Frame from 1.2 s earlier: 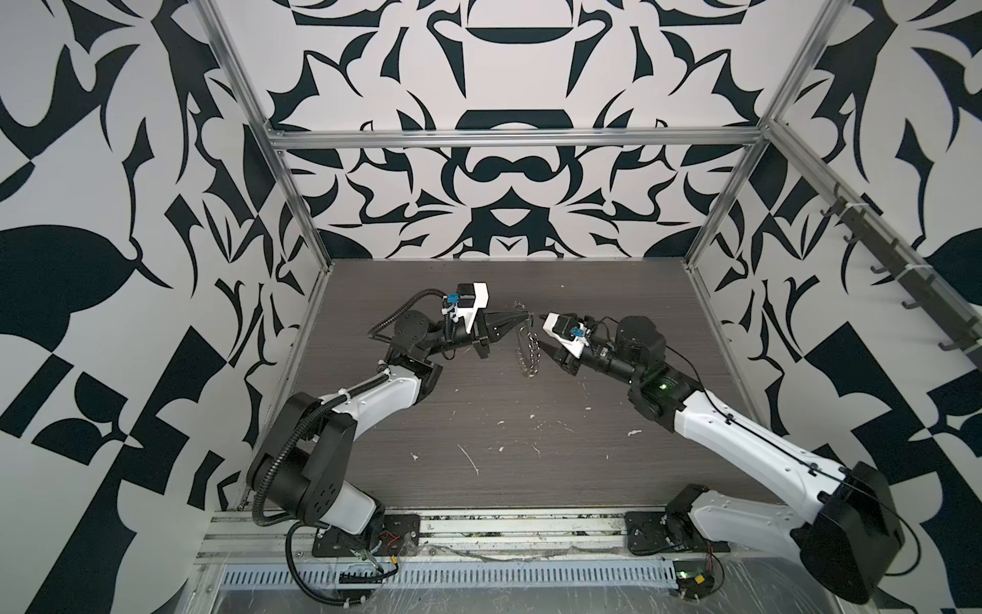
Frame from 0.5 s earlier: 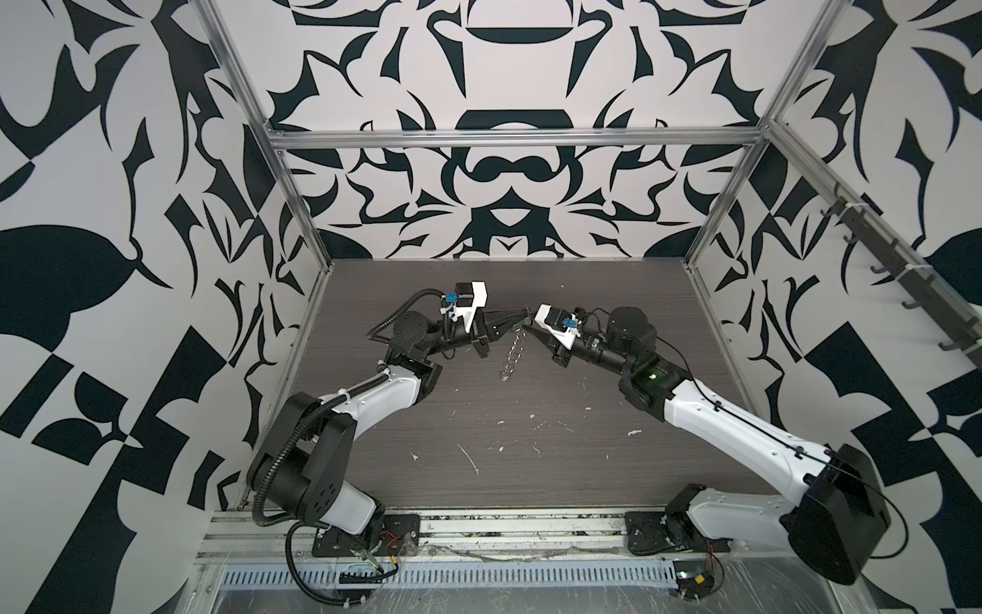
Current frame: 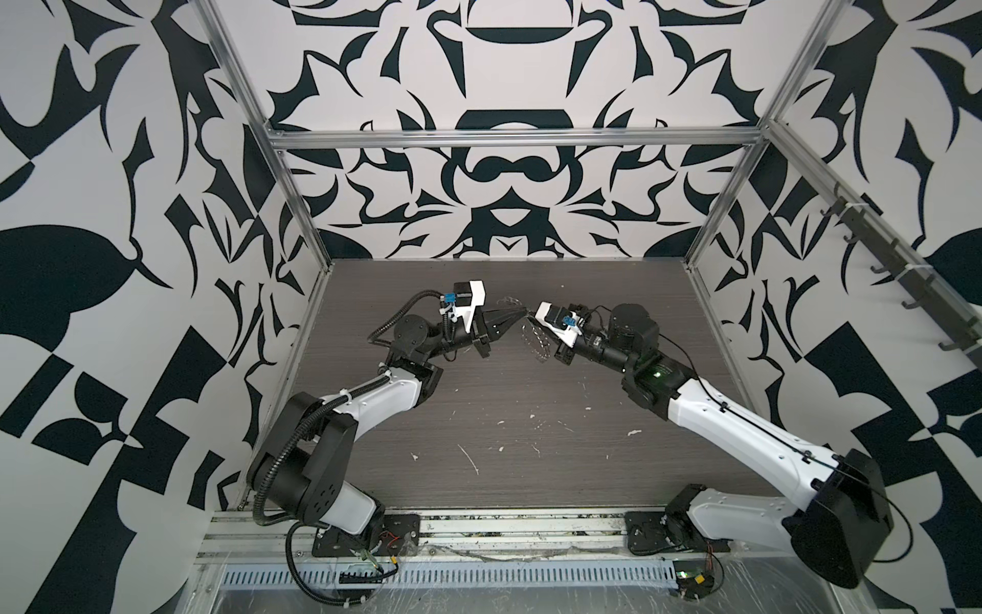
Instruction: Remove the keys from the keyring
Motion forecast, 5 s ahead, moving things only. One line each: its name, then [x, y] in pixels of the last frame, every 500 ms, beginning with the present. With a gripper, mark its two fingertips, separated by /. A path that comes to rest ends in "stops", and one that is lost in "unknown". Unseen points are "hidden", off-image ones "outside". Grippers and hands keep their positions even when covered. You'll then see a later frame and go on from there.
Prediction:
flat metal ring disc with small keyrings: [528, 332] [520, 321] [502, 312] [474, 317] [443, 349] [416, 385] [414, 403] stops
robot's left gripper: [524, 308]/[524, 309] [516, 295]/[516, 296] [510, 294]/[510, 295] [473, 299]/[474, 299] [436, 338]/[436, 338] [417, 361]/[417, 361] [415, 367]/[415, 367] [407, 365]/[420, 365] [408, 337]/[439, 337] [415, 335]/[453, 338] [409, 334]/[448, 338]
robot's right gripper: [528, 318]/[529, 316] [515, 335]/[516, 333] [519, 335]/[519, 333] [553, 326]/[554, 324] [588, 335]/[590, 334] [601, 344]/[603, 343] [608, 342]/[610, 342] [616, 357]/[618, 357] [608, 384]/[610, 384] [595, 402]/[618, 398] [625, 359]/[668, 360]

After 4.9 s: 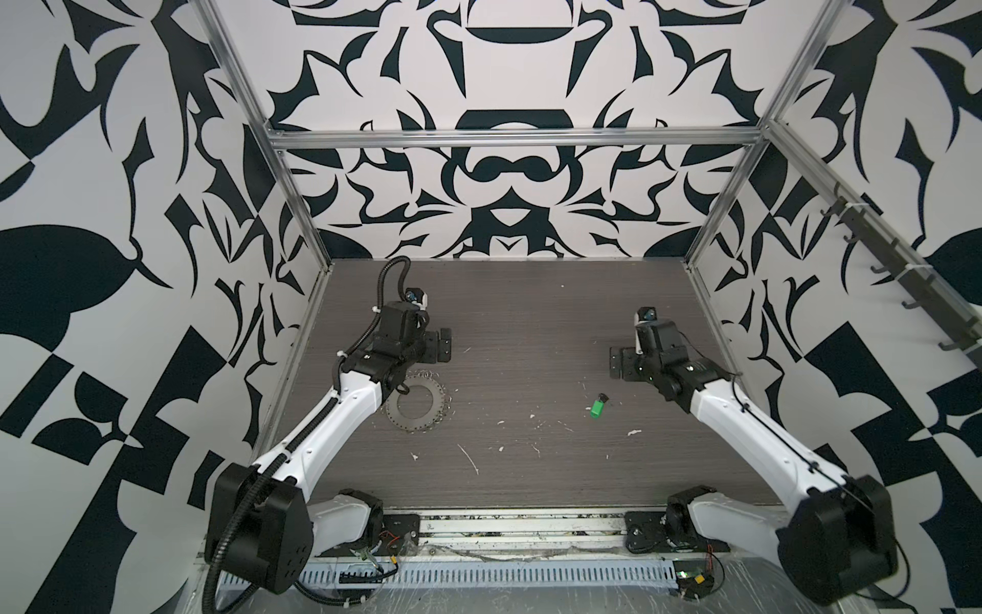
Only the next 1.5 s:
robot's left gripper: [410, 333]/[449, 336] [401, 342]/[441, 349] [374, 335]/[417, 336] [351, 350]/[392, 344]

